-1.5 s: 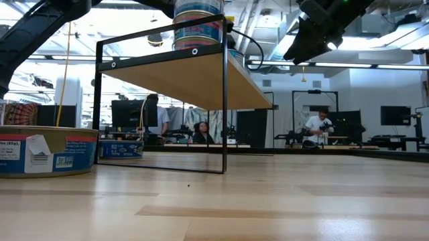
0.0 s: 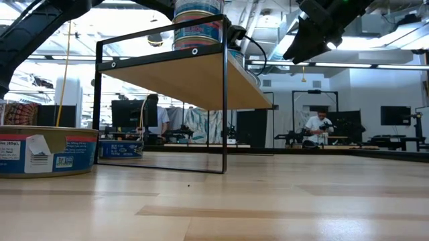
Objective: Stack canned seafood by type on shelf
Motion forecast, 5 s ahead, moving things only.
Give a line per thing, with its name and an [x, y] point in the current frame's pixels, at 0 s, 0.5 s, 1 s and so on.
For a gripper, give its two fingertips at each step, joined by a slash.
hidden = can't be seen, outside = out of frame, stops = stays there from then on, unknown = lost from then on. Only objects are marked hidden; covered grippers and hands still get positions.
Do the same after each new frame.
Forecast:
Wild Planet pink salmon can: hidden hidden hidden hidden hidden hidden hidden hidden [3, 157] [5, 158] [129, 157]
salmon can with torn label: [40, 151] [40, 151] [40, 151] [40, 151] [40, 151] [40, 151] [40, 151] [45, 151] [53, 151] [54, 151] [70, 151]
robot's left gripper: [238, 84]/[244, 75] [236, 88]/[244, 76] [231, 80]/[240, 71] [232, 31]/[239, 24] outside outside outside outside [138, 33]/[107, 30] outside [128, 104]/[68, 133]
robot's right gripper: [285, 59]/[293, 63] [285, 59]/[293, 63] [285, 59]/[293, 63] [295, 78]/[303, 79] [297, 63]/[301, 68] [291, 57]/[294, 66] [283, 37]/[289, 57] [285, 24]/[288, 47] [286, 22]/[289, 46] stops

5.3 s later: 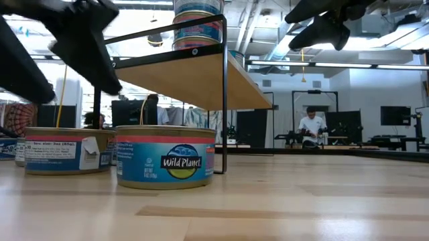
Wild Planet pink salmon can: [166, 157] [171, 157] [171, 157] [186, 158] [211, 158] [231, 159] [231, 159] [230, 159] [248, 154] [350, 135] [428, 134]
robot's left gripper: [124, 93]/[70, 100] [210, 121]/[183, 147] [161, 103]/[113, 119] [171, 112]/[132, 140] [213, 98]/[188, 126] [196, 31]/outside [121, 57]/[43, 29] [114, 87]/[52, 80] [117, 90]/[63, 86] [119, 91]/[68, 86] [102, 84]/[22, 53]
robot's right gripper: [288, 22]/[290, 46] [288, 22]/[290, 46] [294, 18]/[292, 45] [293, 18]/[292, 44] [293, 17]/[292, 44] [307, 73]/[307, 99] [265, 106]/[274, 126] [273, 127]/[282, 139] [266, 116]/[274, 135] [343, 152]/[348, 145] [408, 8]/[384, 52]

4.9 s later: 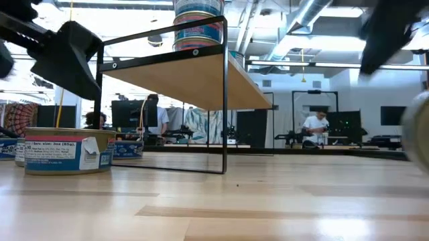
Wild Planet pink salmon can: [428, 134] hidden hidden hidden hidden hidden hidden [284, 1] hidden hidden hidden
robot's left gripper: [102, 94]/[31, 75] [128, 74]/[67, 42] [127, 77]/[69, 44] [127, 83]/[74, 57] [116, 94]/[63, 69] [113, 51]/outside outside outside outside outside outside
robot's right gripper: [371, 64]/[365, 83] outside outside outside outside outside outside outside outside outside outside

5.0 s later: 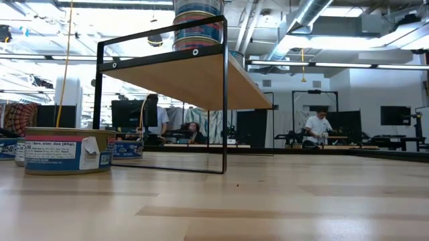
robot's right gripper: outside outside outside outside outside outside outside outside outside outside [395, 129]/[378, 122]

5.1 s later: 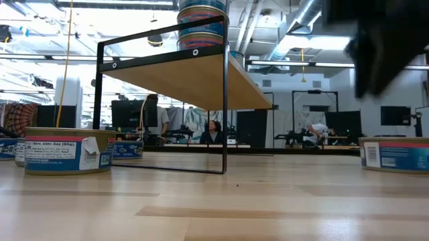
Wild Planet pink salmon can: [400, 155] [400, 155] [398, 155] [367, 155] [347, 154] [338, 154] [330, 153] [332, 152] [348, 145] [362, 139] [362, 139]
robot's left gripper: outside outside outside [116, 1]/outside stops
robot's right gripper: [376, 101]/[360, 101] [405, 121]/[408, 119] outside [347, 121]/[355, 125] [379, 120]/[379, 125] [377, 147]/[380, 144] [379, 139]/[380, 137] [358, 136]/[366, 136] [388, 158]/[396, 155] [370, 89]/[377, 97] [373, 83]/[342, 84]

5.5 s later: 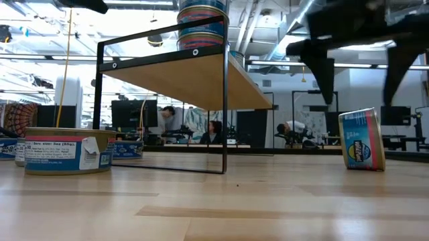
robot's left gripper: [111, 8]/outside [108, 13]/outside [107, 15]/outside outside outside outside outside outside outside outside outside
robot's right gripper: [386, 105]/[329, 103] [381, 125]/[327, 125] [375, 127]/[341, 128] [371, 37]/[340, 52] outside outside outside outside outside outside outside

